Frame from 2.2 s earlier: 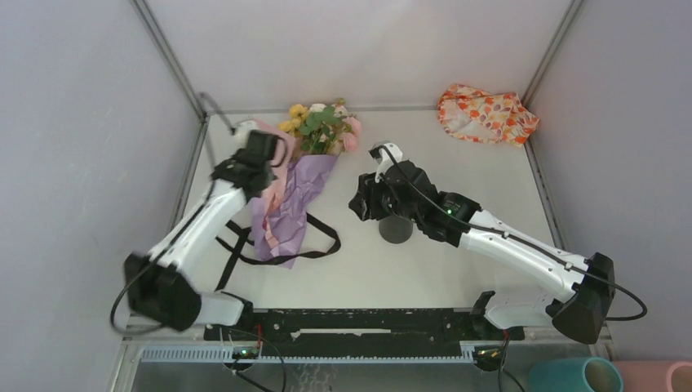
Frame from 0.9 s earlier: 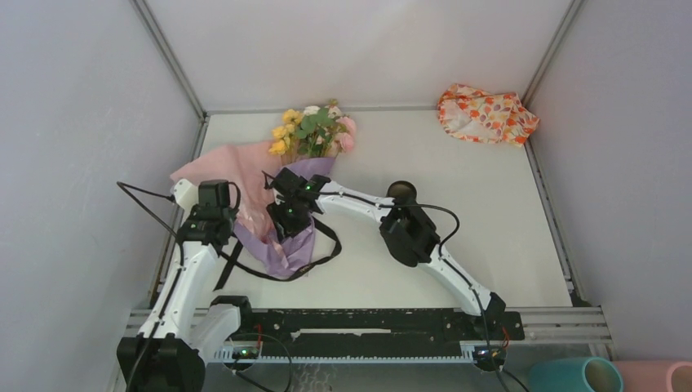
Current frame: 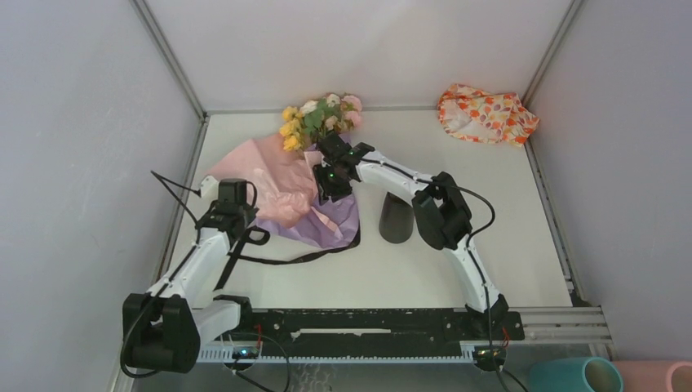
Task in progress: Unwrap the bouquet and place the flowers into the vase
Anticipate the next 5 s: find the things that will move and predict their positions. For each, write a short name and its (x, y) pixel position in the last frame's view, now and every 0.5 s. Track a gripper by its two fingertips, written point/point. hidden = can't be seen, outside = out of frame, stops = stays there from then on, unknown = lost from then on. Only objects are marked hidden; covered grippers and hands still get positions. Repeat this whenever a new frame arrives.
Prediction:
pink and purple wrapping paper: (288, 194) (288, 194) (288, 194) (288, 194) (291, 193) (299, 191) (306, 190) stops
robot's left gripper: (246, 214)/(246, 214) (247, 217)/(247, 217) (247, 216)/(247, 216) (248, 215)/(248, 215) (249, 216)/(249, 216) (249, 216)/(249, 216) (249, 218)/(249, 218) (239, 227)/(239, 227) (232, 231)/(236, 226) (268, 196)/(277, 189) (304, 214)/(316, 208)
robot's right gripper: (322, 202)/(334, 199) (316, 181)/(328, 179) (310, 190)/(321, 187) (306, 187)/(316, 185) (323, 187)/(323, 187) (380, 161)/(380, 161) (413, 178)/(413, 178) (417, 189)/(417, 189) (420, 184)/(422, 184) (413, 144)/(426, 147) (410, 137)/(430, 141)

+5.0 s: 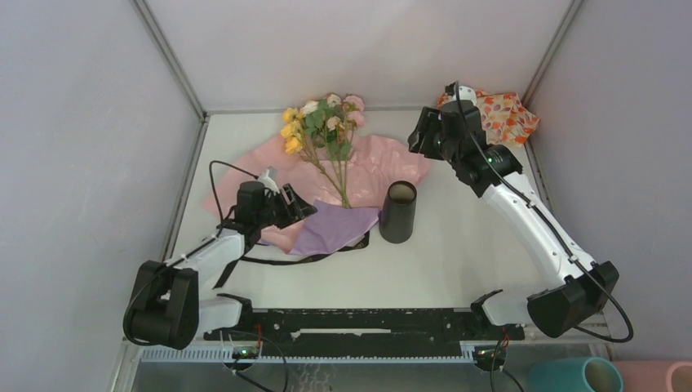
pink and purple wrapping paper: (310, 193) (310, 193) (310, 194) (310, 196) (312, 199) (315, 204) (315, 211) stops
robot's left gripper: (303, 215)/(316, 209) (304, 231)/(317, 226) (319, 241)/(319, 241) (328, 236)/(328, 236) (339, 264)/(339, 264) (342, 275)/(343, 276) (328, 249)/(334, 252) (285, 238)/(298, 233) (290, 210)/(304, 198) (306, 170)/(314, 160) (306, 166)/(316, 154)
robot's right gripper: (410, 138)/(430, 142) (406, 143)/(425, 146) (400, 143)/(419, 145) (379, 150)/(398, 149) (327, 176)/(336, 173) (339, 243)/(340, 243) (353, 278)/(355, 277) (360, 266)/(362, 265) (373, 220)/(382, 217) (391, 186)/(402, 185) (396, 177)/(406, 177)

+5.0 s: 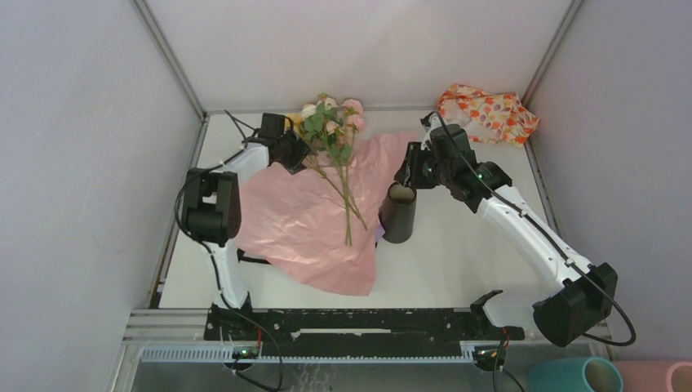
yellow flower stem: (301, 149) (301, 148) (302, 147) (297, 130) (288, 103) (297, 74) (319, 45) (358, 47) (371, 57) (391, 78) (401, 99)
robot's left gripper: (307, 166)/(316, 155) (309, 163)/(318, 152) (312, 167)/(318, 160) (312, 162)/(312, 162) (286, 145)/(286, 145) (307, 106)/(307, 106) (326, 84)/(326, 84) (366, 96)/(366, 96) (377, 102)/(377, 102) (386, 134)/(386, 134) (395, 150)/(396, 150)
robot's right gripper: (396, 177)/(406, 177) (398, 176)/(407, 176) (397, 176)/(406, 177) (397, 176)/(406, 177) (398, 175)/(407, 176) (423, 154)/(443, 158) (453, 151)/(476, 159) (465, 152)/(488, 162) (464, 154)/(487, 163) (461, 155)/(484, 165) (459, 158)/(481, 167)

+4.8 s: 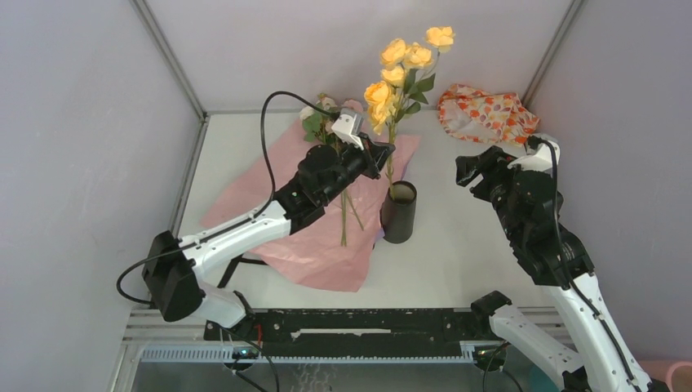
yellow flower stem: (402, 93) (399, 113) (391, 132) stops
white flower stem: (321, 139) (321, 139) (321, 139) (321, 139) (321, 139) (321, 139) (321, 139) (321, 138) (317, 136) (294, 121) (273, 100)
robot's left gripper: (394, 146)/(394, 146) (394, 162)/(400, 164) (382, 173)/(396, 178) (319, 154)/(340, 153) (309, 154)/(320, 145) (317, 136)/(327, 127) (318, 149)/(327, 141) (322, 149)/(330, 142) (327, 150)/(327, 149) (311, 150)/(311, 150) (281, 121)/(281, 121)
robot's right gripper: (459, 157)/(482, 166) (457, 159)/(479, 168) (453, 160)/(475, 168) (449, 153)/(470, 160) (444, 152)/(465, 159) (444, 154)/(465, 161) (439, 155)/(461, 162) (438, 157)/(459, 165) (440, 160)/(461, 167) (441, 162)/(461, 170) (442, 167)/(461, 175)

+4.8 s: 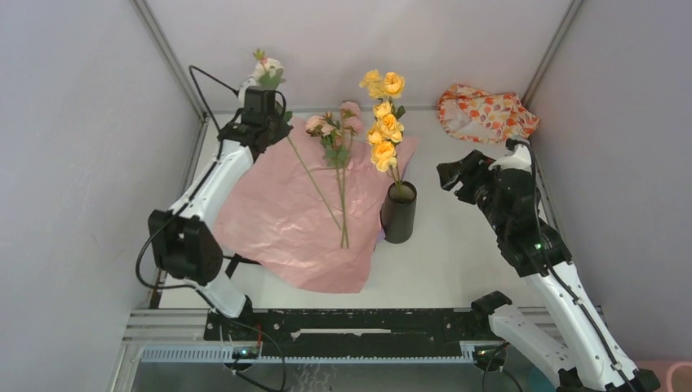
white flower stem: (278, 110) (263, 76) (271, 48) (378, 52) (395, 65) (410, 78) (424, 90) (430, 101) (436, 111) stops
robot's left gripper: (286, 129)/(286, 129) (295, 100)/(295, 100) (303, 72)/(303, 72) (389, 72)/(389, 72) (408, 84)/(408, 84) (410, 104)/(410, 104) (413, 133)/(414, 133) (401, 154)/(417, 162) (372, 140)/(391, 148) (309, 128)/(327, 122) (332, 131)/(345, 126)
robot's right gripper: (441, 165)/(461, 173) (444, 168)/(463, 176) (451, 172)/(470, 180) (472, 176)/(491, 186) (475, 177)/(495, 188) (475, 178)/(495, 189) (470, 176)/(490, 187) (465, 174)/(485, 184) (461, 169)/(480, 178) (441, 128)/(463, 133) (448, 126)/(471, 134)

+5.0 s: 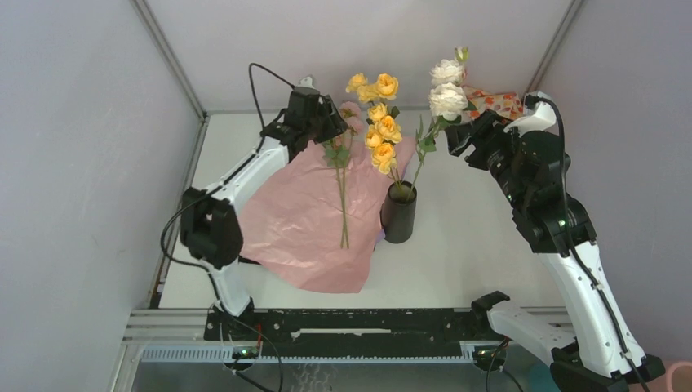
peach flower stem: (333, 155) (333, 155) (333, 155) (332, 155) (325, 157) (315, 149) (291, 125) (265, 94) (273, 57) (351, 49) (389, 54)
pink flower stem: (347, 142) (347, 142) (347, 142) (346, 143) (338, 150) (329, 156) stops
robot's left gripper: (334, 131)/(346, 126) (325, 149)/(337, 144) (327, 154)/(338, 149) (330, 158)/(336, 154) (332, 157)/(332, 157) (310, 143)/(310, 143) (293, 133)/(293, 133) (265, 111)/(265, 111) (285, 74)/(285, 74) (377, 63)/(377, 63) (400, 68)/(400, 68)
robot's right gripper: (448, 126)/(472, 134) (442, 136)/(465, 144) (436, 142)/(459, 150) (432, 147)/(454, 154) (431, 148)/(453, 156) (432, 150)/(454, 158) (434, 154)/(456, 162) (438, 155)/(459, 163) (439, 158)/(460, 167) (448, 157)/(469, 166) (452, 158)/(473, 168)

